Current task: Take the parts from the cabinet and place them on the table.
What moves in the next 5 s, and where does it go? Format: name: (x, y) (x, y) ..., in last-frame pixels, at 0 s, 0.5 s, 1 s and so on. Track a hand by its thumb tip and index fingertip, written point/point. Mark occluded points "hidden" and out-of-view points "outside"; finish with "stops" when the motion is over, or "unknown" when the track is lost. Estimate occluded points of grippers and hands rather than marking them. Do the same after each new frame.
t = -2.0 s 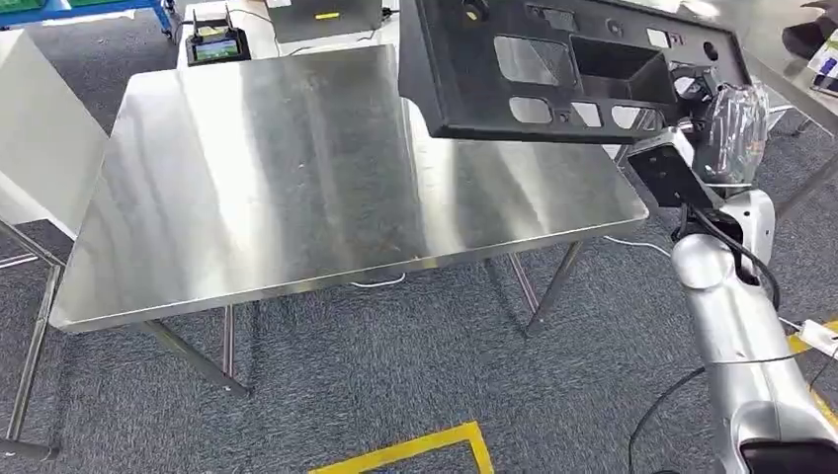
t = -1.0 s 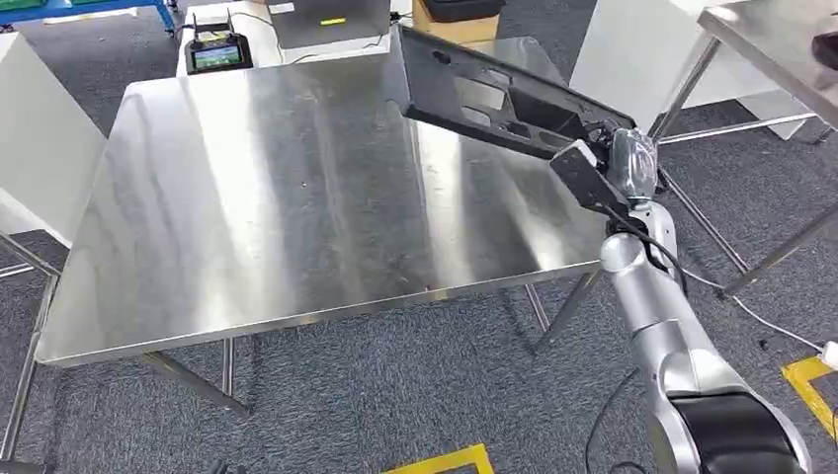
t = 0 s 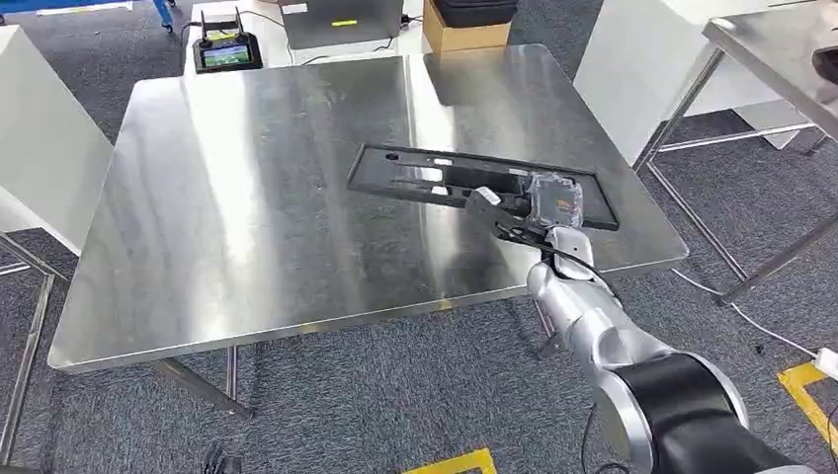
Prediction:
black plastic license plate bracket: (482, 185) (448, 192) (433, 221) (432, 217) (432, 213) (433, 212) (433, 212) (433, 212) (433, 212) (425, 210) (429, 195)
right robot hand: (515, 202)/(534, 177) (482, 210)/(500, 178) (469, 233)/(484, 198) (485, 236)/(504, 201) (497, 234)/(521, 195) (482, 216)/(509, 162) (459, 173)/(496, 110) (469, 191)/(502, 119) (520, 295)/(529, 211) (480, 319)/(511, 226) (430, 318)/(489, 225)
left robot hand: (240, 460)/(220, 444) (238, 461)/(219, 448) (241, 454)/(223, 443) (247, 465)/(238, 452) (250, 469)/(244, 455) (251, 470)/(244, 456) (251, 470)/(245, 457) (250, 470)/(244, 457) outside outside outside

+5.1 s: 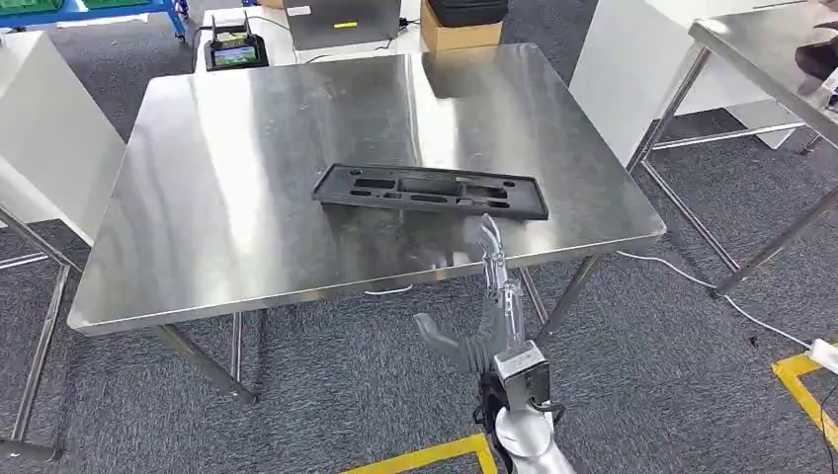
black plastic license plate bracket: (431, 191) (436, 167) (441, 142) (431, 119) (430, 96) (428, 76) (424, 57) (415, 40) (398, 30) (411, 24) (394, 21)
right robot hand: (420, 318)/(484, 225) (406, 334)/(459, 256) (392, 349)/(433, 286) (366, 421)/(404, 367) (375, 445)/(410, 389) (401, 427)/(437, 378) (429, 403)/(468, 363) (456, 384)/(496, 351) (473, 386)/(511, 352) (481, 392)/(515, 356) (487, 395)/(520, 360)
human hand on the left: outside outside outside outside outside outside outside outside (815, 287)/(796, 309) (820, 283)/(803, 308) (794, 263)/(779, 285)

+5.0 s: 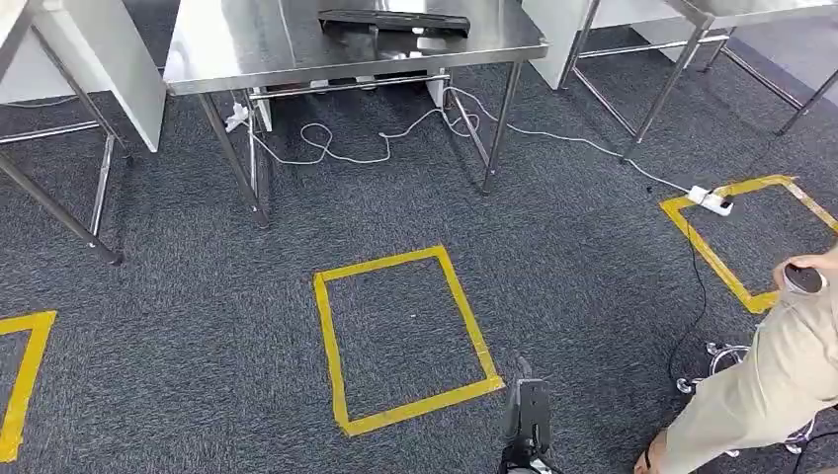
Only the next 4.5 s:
black plastic license plate bracket: (394, 21) (304, 27) (213, 43) (122, 59) hidden hidden hidden hidden hidden hidden
human hand on the left: (794, 263)/(779, 285) (698, 211)/(693, 237) (622, 182)/(620, 206) (545, 153)/(546, 176) (473, 138)/(477, 159) (404, 132)/(409, 152) (335, 127)/(342, 144) (253, 145)/(263, 163) (168, 169)/(180, 188) (99, 189)/(114, 208)
human hand on the right: outside outside outside (680, 220)/(656, 223) (638, 204)/(616, 208) (568, 177)/(548, 183) (498, 149)/(481, 158) (426, 146)/(408, 154) (353, 148)/(334, 156) (295, 149)/(275, 157)

